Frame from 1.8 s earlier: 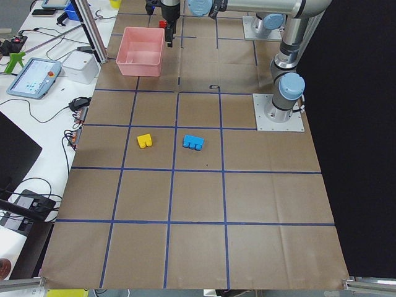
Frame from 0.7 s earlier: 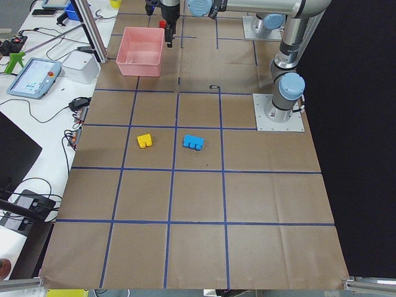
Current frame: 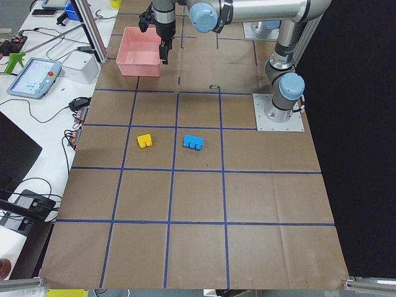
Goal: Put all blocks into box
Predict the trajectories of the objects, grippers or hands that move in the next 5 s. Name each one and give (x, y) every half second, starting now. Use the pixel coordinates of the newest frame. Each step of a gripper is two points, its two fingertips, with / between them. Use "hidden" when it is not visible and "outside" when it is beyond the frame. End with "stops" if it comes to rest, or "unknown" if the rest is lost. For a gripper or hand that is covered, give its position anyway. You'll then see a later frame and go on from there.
blue block: (193, 142) (193, 142) (193, 142) (193, 142) (193, 142) (193, 142) (193, 142) (193, 142) (191, 141) (185, 138) (178, 135)
robot's left gripper: (166, 64)/(169, 50) (170, 100)/(176, 84) (174, 121)/(181, 105) (173, 139)/(179, 123) (181, 142)/(186, 127) (185, 147)/(190, 132) (188, 147)/(193, 132) (188, 148)/(193, 134) (188, 147)/(192, 136) (186, 147)/(189, 137) (173, 140)/(176, 130)
robot's right gripper: outside outside outside outside outside (199, 1)/outside (197, 6)/outside (196, 7)/(197, 0) (196, 10)/(197, 3) stops

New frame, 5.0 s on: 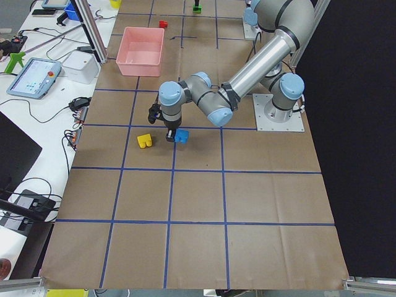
blue block: (178, 135) (157, 102) (142, 71) (136, 45) (137, 51) (138, 57) (139, 63) stops
green block: (197, 9) hidden hidden hidden hidden hidden hidden hidden (131, 51) (133, 49) (136, 47)
robot's left gripper: (173, 140)/(176, 130) (150, 111)/(153, 101) (137, 74)/(137, 65) (134, 49)/(132, 41) (135, 55)/(134, 48) (130, 50)/(128, 38) (126, 52)/(126, 39) (123, 87)/(125, 72) (129, 123)/(126, 107) (136, 135)/(131, 120) (146, 145)/(141, 131)
robot's right gripper: (197, 10)/(197, 5) (196, 3)/outside outside outside outside outside (144, 3)/outside (134, 27)/(134, 23) (131, 33)/(131, 29) (135, 28)/(134, 23) (147, 7)/(147, 2)

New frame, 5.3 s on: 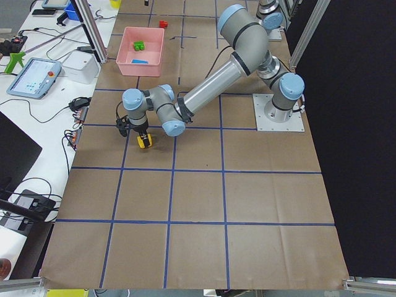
yellow block: (145, 140) (145, 142) (145, 143) (142, 142) (134, 126) (128, 103) (133, 83) (137, 63) (140, 50) hidden hidden
robot's left gripper: (150, 147)/(144, 134) (149, 150)/(144, 138) (148, 150)/(145, 141) (146, 148)/(143, 139) (136, 139)/(134, 129) (127, 104)/(126, 93) (131, 60)/(132, 51) (140, 49)/(141, 42) (137, 56)/(138, 49) (130, 51)/(132, 40) (140, 42)/(143, 31)
robot's right gripper: (152, 4)/outside (163, 13)/(162, 6) (166, 24)/(165, 16) (164, 27)/(164, 20) (163, 27)/(163, 22) (161, 24)/(161, 21) (157, 11)/(157, 8) (160, 3)/outside outside outside (150, 7)/(151, 5)

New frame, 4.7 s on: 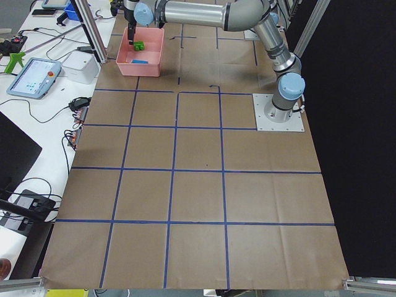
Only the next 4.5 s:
red block: hidden (144, 19) (144, 29) (143, 43) (143, 57) stops
robot's left gripper: (131, 46)/(133, 35) (149, 41)/(152, 30) (169, 46)/(173, 34) (174, 48)/(178, 35) stops
robot's right gripper: outside (147, 15)/(147, 13) (139, 28)/(140, 27) (140, 29)/(142, 25) (147, 20)/(148, 15) outside outside outside stops

